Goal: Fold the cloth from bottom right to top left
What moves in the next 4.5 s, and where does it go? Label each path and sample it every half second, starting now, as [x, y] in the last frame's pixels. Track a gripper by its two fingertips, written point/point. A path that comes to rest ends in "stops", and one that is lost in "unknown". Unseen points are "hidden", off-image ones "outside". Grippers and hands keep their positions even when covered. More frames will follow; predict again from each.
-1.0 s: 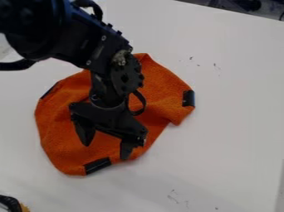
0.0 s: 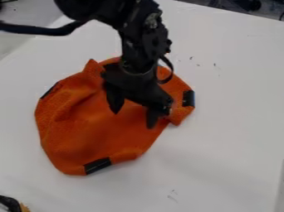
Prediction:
orange cloth: [111, 112] [111, 112] [111, 112] [112, 112] [114, 113] [114, 114] [102, 118] [89, 110] [79, 106] [75, 105]
black robot gripper: [115, 113]/[150, 128] [141, 102]/[173, 116] [161, 97]/[190, 109] [171, 99]/[199, 110] [179, 101]/[200, 109] [178, 97]/[187, 99] [146, 73]/[154, 73] [88, 68]/[97, 68] [62, 73]/[75, 74] [39, 71]/[63, 74]

